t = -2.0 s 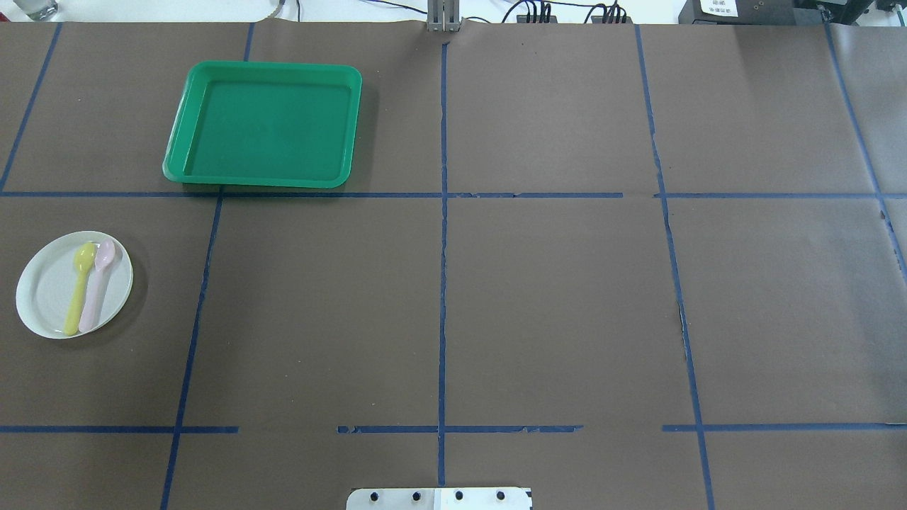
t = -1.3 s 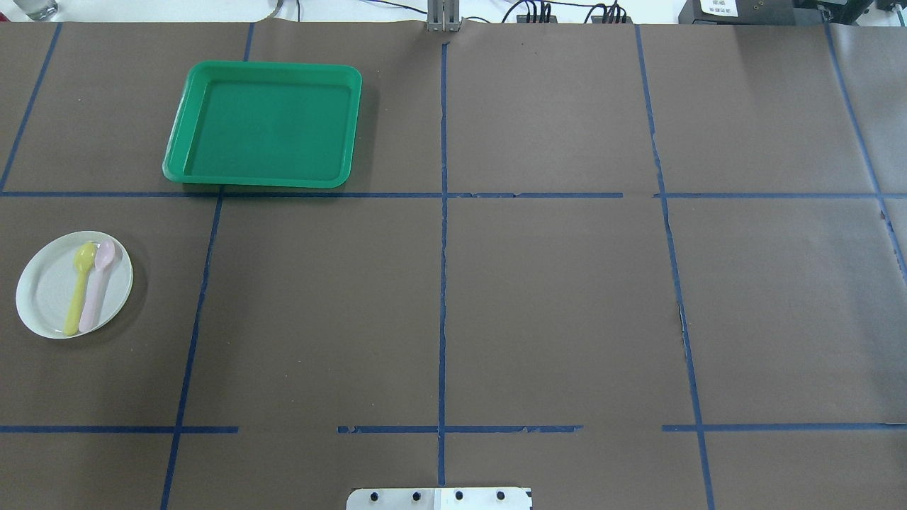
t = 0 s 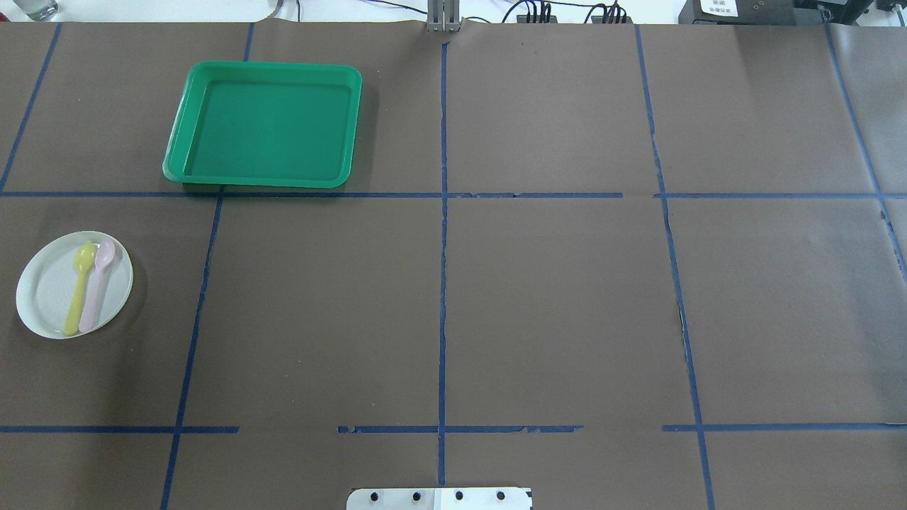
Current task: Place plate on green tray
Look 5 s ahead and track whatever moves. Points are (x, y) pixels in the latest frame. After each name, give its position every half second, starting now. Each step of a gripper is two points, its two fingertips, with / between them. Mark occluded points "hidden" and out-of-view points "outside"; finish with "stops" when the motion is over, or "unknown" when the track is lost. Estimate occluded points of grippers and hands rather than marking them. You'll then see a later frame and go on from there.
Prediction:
white plate: (74, 285) (74, 285) (74, 285) (74, 285) (74, 285) (74, 285) (73, 285) (75, 285) (83, 284) (100, 280) (106, 243)
yellow spoon: (79, 286) (79, 286) (79, 286) (79, 286) (79, 286) (79, 286) (78, 286) (80, 286) (89, 286) (105, 281) (113, 246)
pink spoon: (96, 285) (96, 285) (96, 285) (96, 285) (96, 285) (96, 285) (96, 284) (98, 283) (107, 283) (125, 280) (133, 242)
robot's left gripper: outside outside/(5, 268) outside/(23, 284) outside/(34, 289) outside/(44, 283) (5, 288)/(48, 285) (25, 291)/(43, 290) (32, 291)/(36, 291) (36, 288)/(38, 288) (50, 281)/(52, 281) (54, 252)/(56, 251)

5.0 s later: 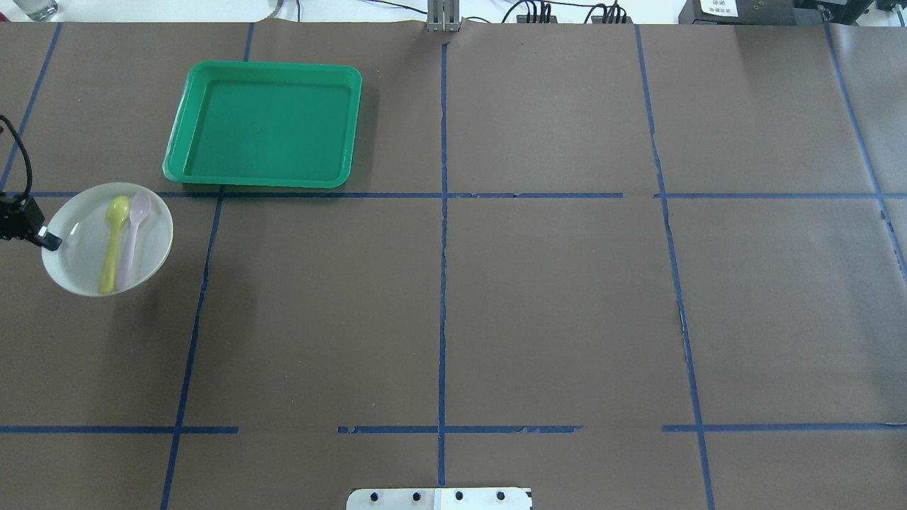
white plate: (106, 239) (138, 156) (174, 118) (201, 102) (223, 97) (238, 88) (255, 102) (258, 125) (258, 132) stops
yellow spoon: (113, 242) (145, 160) (180, 121) (206, 106) (227, 101) (242, 92) (260, 105) (261, 128) (261, 135) stops
pink spoon: (133, 238) (163, 156) (199, 117) (224, 101) (244, 95) (258, 87) (275, 98) (276, 122) (276, 129) stops
robot's left gripper: (56, 244)/(57, 243) (85, 168)/(86, 167) (124, 127)/(126, 126) (168, 123)/(169, 122) (176, 112)/(178, 111) (190, 105)/(191, 105) (209, 119)/(211, 118) (213, 142)/(215, 141) (192, 150)/(216, 139) (126, 140)/(163, 122) (43, 168)/(76, 157)

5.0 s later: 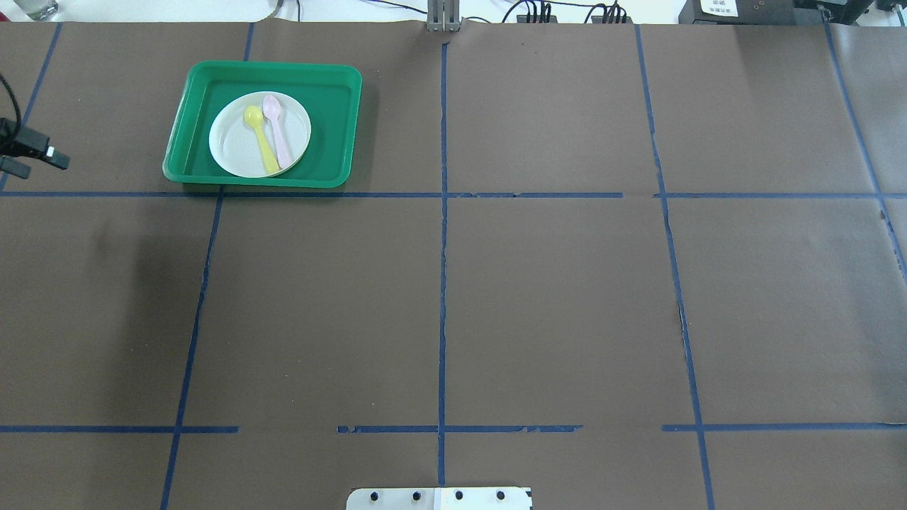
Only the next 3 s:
robot's left gripper: (33, 174)/(67, 164) outside outside outside outside outside outside

